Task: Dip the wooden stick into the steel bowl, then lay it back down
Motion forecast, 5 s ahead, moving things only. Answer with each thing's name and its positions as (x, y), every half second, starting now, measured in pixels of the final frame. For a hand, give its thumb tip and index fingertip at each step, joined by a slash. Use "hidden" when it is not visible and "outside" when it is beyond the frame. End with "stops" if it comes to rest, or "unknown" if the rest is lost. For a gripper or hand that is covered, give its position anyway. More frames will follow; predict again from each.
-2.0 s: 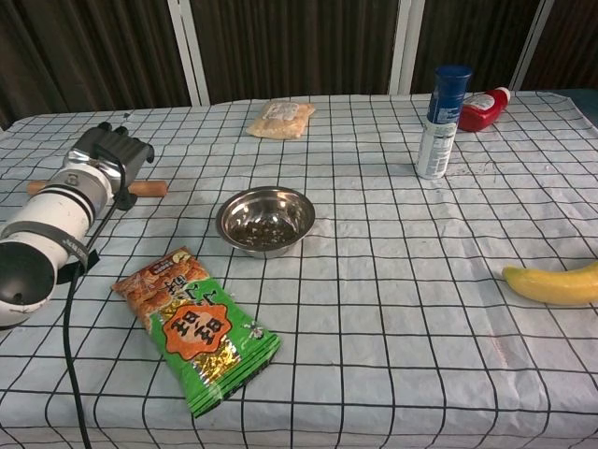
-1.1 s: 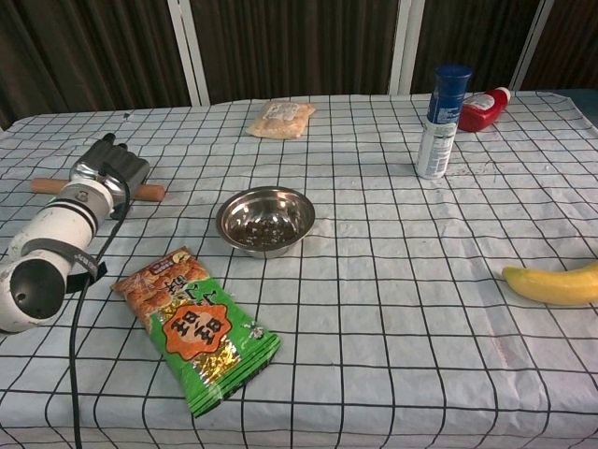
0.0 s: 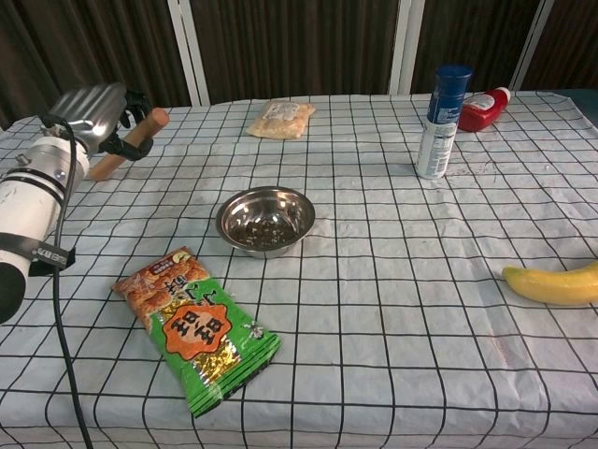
wooden stick: (128, 145) (127, 128) (69, 135) (68, 130) (83, 125) (92, 122) (93, 122) (100, 122) (105, 119) (129, 95) (181, 77)
five-fingered robot hand: (149, 141)/(149, 112) (131, 101)/(114, 75) (79, 116)/(73, 109) (77, 95)/(87, 101) (103, 83)/(112, 89) (118, 72)/(121, 85) (126, 73)/(120, 86) (126, 61)/(117, 86) (132, 76)/(121, 92) (138, 46)/(142, 55) (182, 13)/(193, 14)

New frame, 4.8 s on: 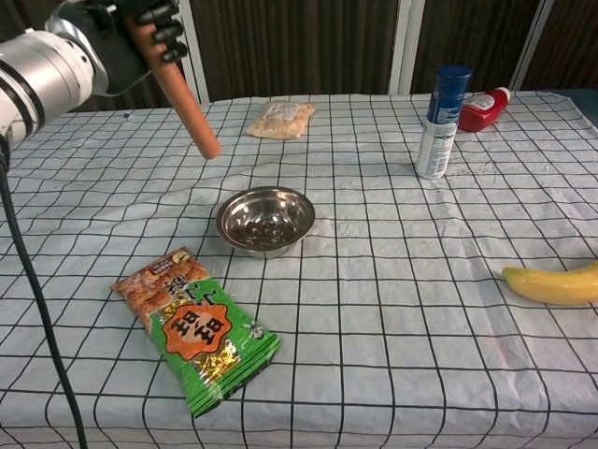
wooden stick: (166, 71) (202, 88) (229, 124) (252, 147) (254, 130) (260, 144) (225, 100) (146, 118) (107, 176) (101, 208) (112, 223)
five-fingered robot hand: (161, 2)/(172, 9) (213, 31)/(223, 24) (247, 84)/(255, 77) (274, 121)/(281, 115) (276, 102)/(282, 99) (284, 117)/(290, 112) (251, 68)/(255, 61) (186, 113)/(186, 92) (155, 191)/(149, 162) (155, 221)/(152, 189) (155, 241)/(167, 193)

